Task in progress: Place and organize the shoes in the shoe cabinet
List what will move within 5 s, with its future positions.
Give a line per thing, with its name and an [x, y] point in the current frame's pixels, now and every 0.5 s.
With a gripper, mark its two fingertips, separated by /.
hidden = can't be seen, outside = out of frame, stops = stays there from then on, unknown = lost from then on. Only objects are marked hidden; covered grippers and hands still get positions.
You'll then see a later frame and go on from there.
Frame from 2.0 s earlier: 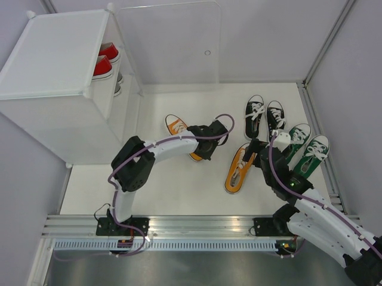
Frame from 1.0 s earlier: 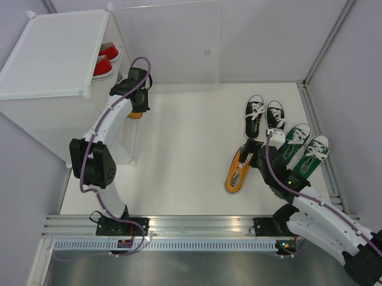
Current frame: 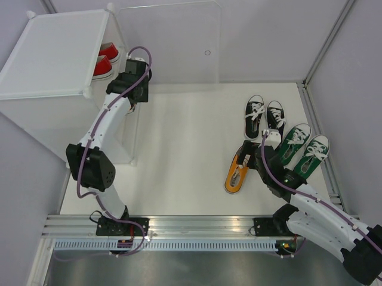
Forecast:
orange sneaker: [240, 168] [240, 168] [240, 168] [240, 168] [240, 168] [240, 168] [240, 168] [240, 168] [240, 168] [231, 169] [182, 157]
robot's left gripper: [127, 97]/[141, 98] [128, 110]/[148, 106] [122, 112]/[137, 104] [119, 109]/[129, 103] [120, 108]/[128, 103] [118, 109]/[128, 103] [128, 115]/[146, 107] [200, 148]/[219, 154] [222, 167]/[235, 174] [228, 168]/[230, 169] [177, 163]/[177, 163]
robot's right gripper: [239, 152]/[259, 154] [239, 152]/[258, 154] [238, 152]/[257, 154] [235, 152]/[255, 154] [235, 153]/[254, 154] [235, 153]/[254, 155] [235, 154]/[255, 156] [246, 149]/[266, 153] [260, 152]/[280, 159] stops

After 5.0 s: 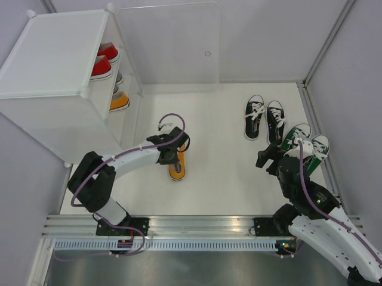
orange sneaker: [177, 155] [163, 149] [165, 149] [167, 149] [168, 149] [168, 147] [153, 122] [132, 116] [115, 117] [111, 118] [109, 118]
robot's left gripper: [170, 160]/[170, 160] [163, 156]/[176, 152] [176, 160]/[192, 160] [187, 149]/[199, 153] [185, 157]/[194, 160] [192, 159]/[192, 159] [185, 131]/[185, 131] [156, 117]/[156, 117] [138, 116]/[138, 116] [126, 112]/[139, 109] [145, 112]/[159, 112]
robot's right gripper: [259, 152]/[280, 158] [259, 152]/[279, 157] [256, 153]/[277, 158] [255, 153]/[275, 158] [253, 154]/[273, 158] [252, 154]/[273, 158] stops

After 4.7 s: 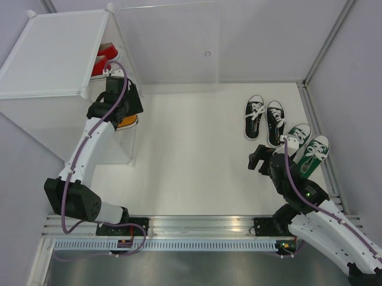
robot's left gripper: [125, 111]/[139, 107] [151, 114]/[163, 115] [138, 117]/[149, 118] [131, 120]/[141, 119] [128, 125]/[139, 124] [138, 105]/[151, 103] [133, 93]/[144, 92] [128, 99]/[139, 98] [125, 106]/[137, 105] [129, 107]/[143, 106] [128, 126]/[140, 126]

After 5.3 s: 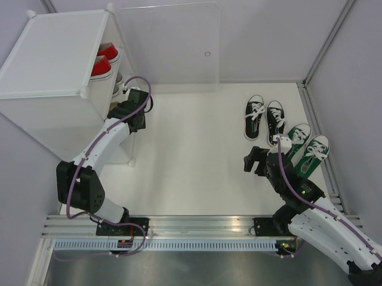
robot's left gripper: [124, 125]/[136, 125] [129, 127]/[142, 126] [133, 107]/[146, 106] [126, 111]/[138, 110] [126, 111]/[137, 110] [128, 113]/[143, 111] [137, 127]/[158, 127] [138, 148]/[157, 150] stops
robot's right gripper: [245, 158]/[265, 160] [245, 158]/[264, 160] [244, 158]/[264, 160] [244, 158]/[264, 160] [244, 158]/[264, 160] [245, 159]/[265, 161] [256, 144]/[275, 150] [275, 130]/[286, 137] [280, 128]/[289, 134] [279, 131]/[286, 136] [271, 129]/[283, 136]

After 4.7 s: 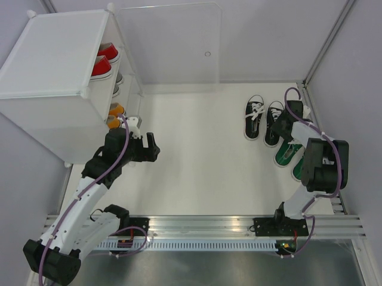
black sneaker: [274, 124] [272, 124] [272, 124] [272, 124] [275, 123] [259, 107] [183, 119] [168, 133] stops
robot's left gripper: [140, 148]/[159, 149] [141, 147]/[159, 149] [141, 147]/[160, 149] [141, 148]/[160, 149] [141, 148]/[160, 149] [141, 148]/[160, 149] [141, 148]/[160, 150] [142, 149]/[161, 151] [158, 151]/[176, 154] [180, 138]/[195, 142] [187, 135]/[197, 138]
robot's right gripper: [275, 130]/[285, 137] [270, 129]/[281, 136] [270, 131]/[281, 139] [274, 135]/[277, 137] [282, 138]/[282, 138] [273, 115]/[273, 115] [196, 125]/[196, 125] [179, 127]/[190, 122] [214, 122]/[231, 120] [236, 144]/[257, 144] [236, 146]/[258, 146]

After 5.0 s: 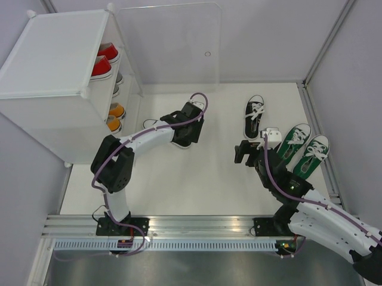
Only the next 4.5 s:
black sneaker: [167, 133] [167, 133] [164, 131] [156, 121] [144, 104] [136, 101] hidden hidden hidden hidden
robot's left gripper: [187, 136]/[196, 139] [187, 139]/[196, 142] [188, 140]/[191, 141] [178, 129]/[178, 129] [164, 112]/[164, 112] [153, 104]/[153, 104] [143, 99]/[147, 101] [138, 93]/[151, 98] [140, 92]/[158, 90] [140, 109]/[154, 102]
robot's right gripper: [237, 146]/[258, 146] [236, 146]/[258, 146] [236, 147]/[257, 147] [235, 147]/[256, 147] [234, 148]/[255, 148] [233, 151]/[253, 151] [231, 153]/[251, 152] [229, 155]/[249, 153] stops

